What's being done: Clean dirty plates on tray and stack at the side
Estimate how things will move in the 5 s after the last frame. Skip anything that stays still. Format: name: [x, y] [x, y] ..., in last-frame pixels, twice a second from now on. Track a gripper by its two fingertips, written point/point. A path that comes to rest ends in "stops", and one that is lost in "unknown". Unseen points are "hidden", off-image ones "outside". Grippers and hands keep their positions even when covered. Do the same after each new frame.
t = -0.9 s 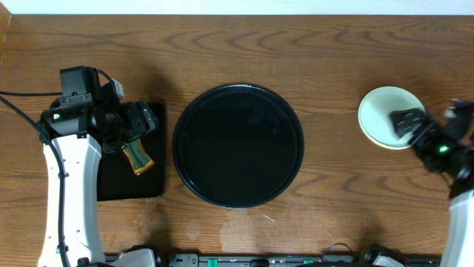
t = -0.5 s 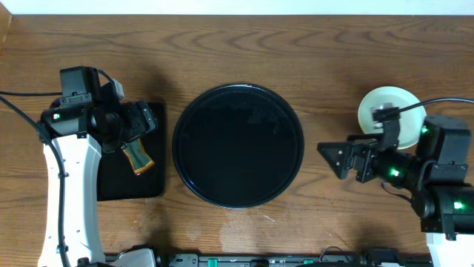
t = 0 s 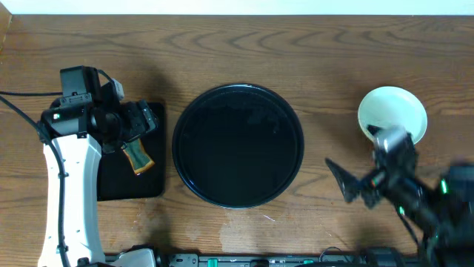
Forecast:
robot's left gripper: [128, 135]/[156, 119] [128, 135]/[156, 119] [128, 135]/[156, 119] [128, 135]/[156, 119] [119, 128]/[149, 112] [110, 124]/[143, 116] [113, 150]/[148, 145] [126, 154]/[159, 150] stops
robot's right gripper: [329, 159]/[368, 129] [327, 170]/[366, 150] [325, 165]/[363, 148] stops

